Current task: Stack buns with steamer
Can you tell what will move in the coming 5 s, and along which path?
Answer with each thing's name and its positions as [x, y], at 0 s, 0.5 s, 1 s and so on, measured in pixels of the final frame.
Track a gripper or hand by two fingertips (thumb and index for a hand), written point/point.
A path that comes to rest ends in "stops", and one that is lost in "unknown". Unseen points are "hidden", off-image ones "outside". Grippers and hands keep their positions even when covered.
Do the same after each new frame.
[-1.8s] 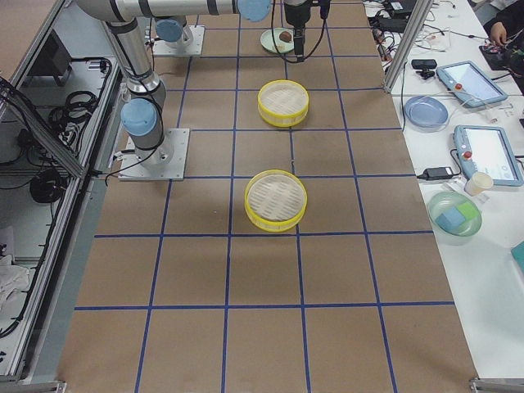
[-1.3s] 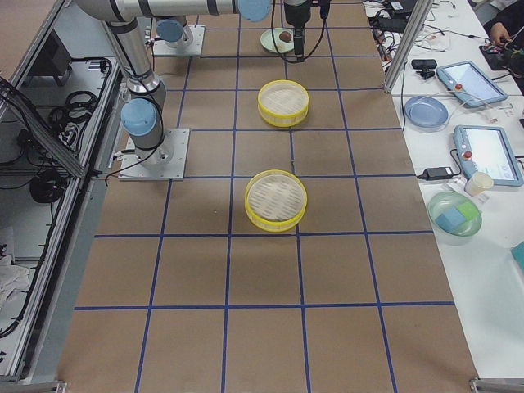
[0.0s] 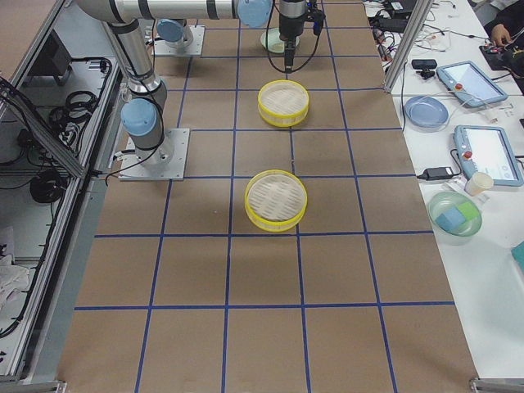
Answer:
yellow steamer tray: [276, 201] [276, 201] [276, 201] [276, 201] [276, 201] [275, 201] [274, 202] [276, 185] [282, 157] [287, 129] [291, 106]
white bun: [282, 44] hidden hidden hidden [285, 40] [292, 30] [295, 39] hidden hidden hidden hidden
hand on the right: [507, 42]/[500, 46] [507, 42]/[500, 46] [507, 42]/[500, 46] [507, 42]/[500, 46] [507, 42]/[500, 46] [507, 42]/[500, 46] [507, 42]/[500, 46] [501, 35]/[494, 39] [490, 25]/[484, 27] [480, 15]/[473, 15] [485, 24]/[479, 24]
robot's left gripper: [288, 32]/[292, 41] [285, 40]/[289, 48] [281, 42]/[284, 51] [281, 44]/[284, 50] [283, 46]/[283, 47] [293, 32]/[293, 32] [299, 32]/[299, 33] [295, 56]/[296, 57] [288, 70]/[288, 71] [281, 72]/[288, 77] [280, 65]/[291, 72]
robot's right gripper: [289, 58]/[288, 74] [284, 101]/[285, 118] [280, 153]/[283, 174] [273, 196]/[277, 218] [274, 214]/[278, 235] [276, 220]/[279, 235] [277, 227]/[277, 229] [278, 218]/[278, 220] [283, 183]/[284, 185] [293, 144]/[293, 146] [294, 123]/[295, 124]

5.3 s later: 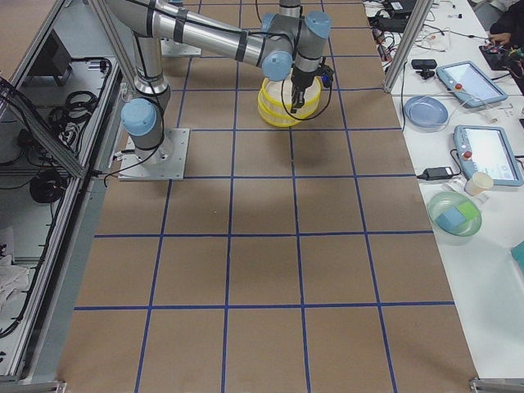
brown bun: hidden hidden hidden hidden hidden hidden hidden hidden [287, 35] [291, 31] [294, 27]
robot's left gripper: [282, 61]/[293, 68] [289, 36]/[300, 42] [290, 11]/[298, 17] [282, 6]/[286, 13] [286, 13]/[290, 20] [288, 17]/[293, 25] [288, 18]/[292, 25] [283, 25]/[287, 33] [284, 29]/[288, 36] [288, 34]/[288, 36] [294, 28]/[294, 28]
robot's right gripper: [293, 110]/[293, 112] [290, 103]/[290, 105] [288, 102]/[289, 103] [289, 109]/[289, 110] [288, 111]/[288, 112] [290, 110]/[290, 111] [292, 100]/[294, 108] [293, 55]/[296, 70] [288, 43]/[288, 59] stops

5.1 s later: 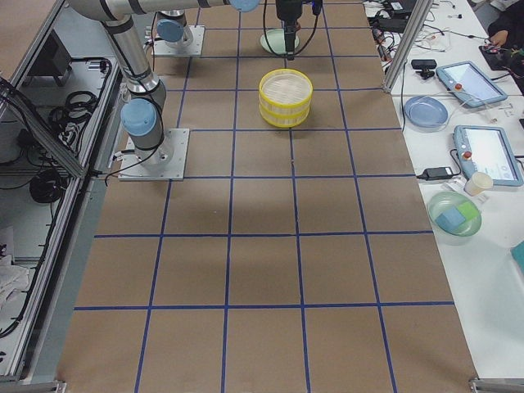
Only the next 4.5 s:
brown bun: [296, 26] [296, 31] [292, 53] [287, 79] [287, 86] [287, 92] [287, 98] stops
hand on the right: [495, 43]/[489, 46] [495, 43]/[489, 46] [495, 43]/[489, 46] [495, 43]/[489, 46] [501, 39]/[496, 40] [508, 34]/[503, 34] [514, 28]/[510, 29] [513, 33]/[508, 33] [511, 38]/[504, 39] [509, 42]/[502, 43]
robot's left gripper: [294, 24]/[295, 25] [295, 27]/[296, 27] [290, 48]/[291, 48] [289, 64]/[290, 64] [286, 58]/[294, 64] [297, 21]/[304, 27] outside outside stops

